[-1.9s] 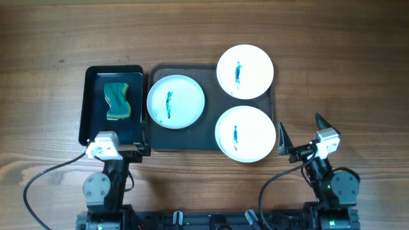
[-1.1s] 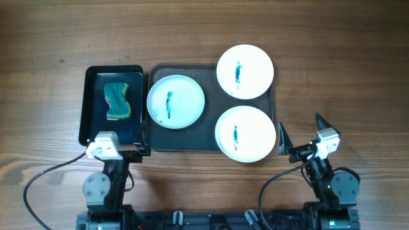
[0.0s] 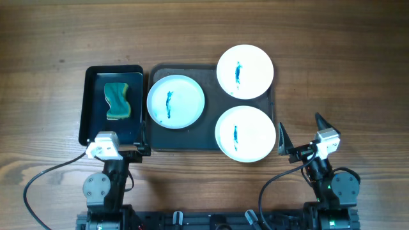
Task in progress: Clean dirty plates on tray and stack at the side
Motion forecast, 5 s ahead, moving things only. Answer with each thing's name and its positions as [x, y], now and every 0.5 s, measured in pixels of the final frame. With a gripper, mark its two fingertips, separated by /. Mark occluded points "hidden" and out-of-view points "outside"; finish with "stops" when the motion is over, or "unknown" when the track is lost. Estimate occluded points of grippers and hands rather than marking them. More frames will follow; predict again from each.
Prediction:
robot's left gripper: [108, 122]/[141, 122] [105, 120]/[139, 120] [104, 113]/[139, 112] [121, 118]/[151, 109] [115, 121]/[144, 107] [87, 91]/[117, 75] [94, 100]/[119, 83] [91, 105]/[120, 86] [93, 112]/[117, 96] [105, 101]/[126, 91] [108, 99]/[123, 93]
robot's right gripper: [281, 123]/[314, 114] [274, 121]/[306, 109] [267, 94]/[293, 86] [259, 99]/[282, 97] [224, 95]/[245, 93] [197, 106]/[213, 104] [196, 102]/[207, 101] [202, 103]/[205, 103] stops

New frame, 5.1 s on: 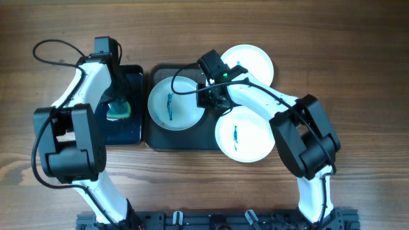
green and yellow sponge: [117, 101] [118, 102] [117, 106] [125, 100] [154, 97] [170, 105] [172, 115] [177, 116] [185, 116] [172, 121] [171, 116]
pale blue plate: [176, 103] [176, 103] [175, 104] [178, 103] [182, 102] [182, 105] [179, 110] [177, 111] [178, 112] [176, 117] [176, 116]
robot's left gripper: [110, 99]/[122, 94] [113, 103]/[122, 99] [118, 111]/[118, 111] [119, 92]/[119, 91] [156, 87]/[156, 87] [170, 100]/[170, 100] [180, 111]/[180, 111] [175, 111]/[175, 111] [183, 108]/[183, 108] [177, 117]/[177, 117] [176, 111]/[176, 111]
robot's right gripper: [204, 103]/[204, 103] [204, 103]/[204, 103] [203, 102]/[203, 102] [203, 103]/[204, 103] [210, 100]/[210, 100] [209, 104]/[210, 104] [207, 110]/[207, 110] [203, 112]/[203, 112] stops

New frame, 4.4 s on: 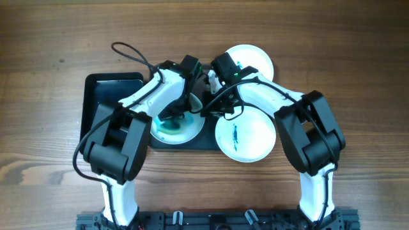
green and yellow sponge: [172, 121] [171, 117] [171, 113] [170, 109] [169, 121] [163, 113] [173, 118] [181, 114] [184, 112] [172, 108] [173, 105]
pale blue plate: [176, 118] [176, 116] [176, 115] [176, 113] [176, 119] [177, 106] [179, 105] [181, 102] [183, 101] [181, 102] [180, 104]
robot's left gripper: [170, 117]/[170, 117] [179, 113]/[179, 113] [185, 109]/[185, 109] [167, 104]/[167, 104] [169, 118]/[169, 118] [159, 107]/[159, 107] [170, 119]/[170, 118] [171, 109]/[171, 109] [179, 107]/[180, 107] [167, 99]/[167, 99] [183, 103]/[183, 103]
robot's right gripper: [202, 115]/[202, 115] [204, 113]/[204, 113] [203, 113]/[204, 113] [203, 113]/[203, 113] [203, 115]/[203, 115] [202, 101]/[203, 101] [204, 100]/[204, 100] [207, 100]/[207, 100] [208, 101]/[208, 101] [208, 105]/[208, 105] [207, 107]/[207, 107]

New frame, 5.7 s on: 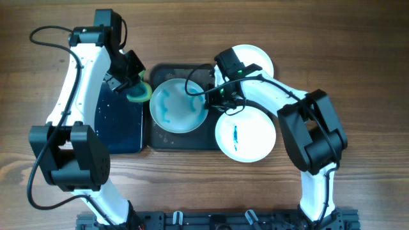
green and yellow sponge: [139, 89] [137, 90] [136, 90] [136, 89] [136, 89] [143, 92] [152, 92] [156, 91] stops
pale blue plate: [179, 105] [185, 108] [194, 102] [195, 98] [193, 99] [230, 90] [298, 70] [308, 89] [306, 95] stops
robot's left gripper: [137, 83]/[137, 83] [137, 85]/[137, 85] [134, 84]/[134, 83] [134, 83]/[135, 82] [134, 83]/[135, 83] [147, 87]/[147, 87] [150, 85]/[151, 85] [156, 84]/[156, 84] stops
robot's right gripper: [205, 107]/[206, 107] [212, 112]/[212, 112] [226, 99]/[226, 99] [217, 87]/[218, 87] [210, 90]/[210, 90] [238, 93]/[238, 93] [334, 85]/[335, 85] [333, 102]/[334, 102] [331, 107]/[335, 110] [304, 102]/[309, 104] [277, 132]/[282, 134]

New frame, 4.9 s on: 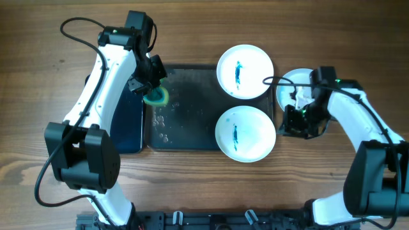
green and yellow sponge: [156, 93] [156, 93] [156, 93] [156, 93] [156, 93] [156, 92] [163, 102] [179, 121] [186, 119] [171, 126] [173, 121]
white plate: [245, 134] [245, 134] [246, 136] [218, 128] [197, 116] [189, 114] [185, 116] [185, 117] [185, 117] [183, 119] [187, 115]
robot's left gripper: [155, 86]/[156, 86] [155, 86]/[156, 86] [155, 86]/[156, 86] [155, 86]/[156, 86] [156, 85]/[156, 85] [156, 84]/[156, 84] [163, 97]/[163, 97] [178, 117]/[179, 116] [195, 112]/[195, 112] [163, 124]/[163, 124] [175, 113]/[175, 113]
robot's right gripper: [279, 132]/[283, 133] [273, 141]/[278, 142] [275, 141]/[275, 141] [249, 127]/[250, 127] [222, 113]/[223, 113] [213, 120]/[220, 121] [212, 118]/[213, 118] [212, 118]/[213, 118] [213, 117]/[214, 117] [210, 120]/[210, 120] [214, 120]/[215, 120]

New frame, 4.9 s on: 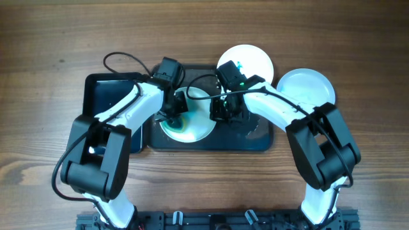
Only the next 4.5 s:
green and yellow sponge: [174, 120] [169, 123] [184, 119] [172, 124] [188, 122] [172, 125] [164, 115] [159, 101] [153, 88] [146, 87]
white plate: [187, 114] [184, 117] [185, 116] [183, 120] [184, 120] [183, 121] [184, 121] [185, 121] [186, 121] [206, 107]
robot's left gripper: [177, 113]/[178, 113] [169, 117]/[169, 117] [185, 113]/[185, 113] [167, 120]/[167, 120] [194, 109]/[194, 109] [167, 118]/[167, 118] [190, 119]/[190, 119] [162, 114]/[162, 114] [150, 80]/[150, 80] [142, 79]/[142, 79]
robot's right gripper: [214, 120]/[215, 120] [212, 121]/[212, 121] [212, 120]/[213, 120] [211, 122]/[211, 122] [212, 121]/[212, 121] [210, 121]/[210, 121] [211, 122]/[211, 122] [211, 121]/[211, 121] [214, 120]/[215, 120] [236, 102]/[236, 102]

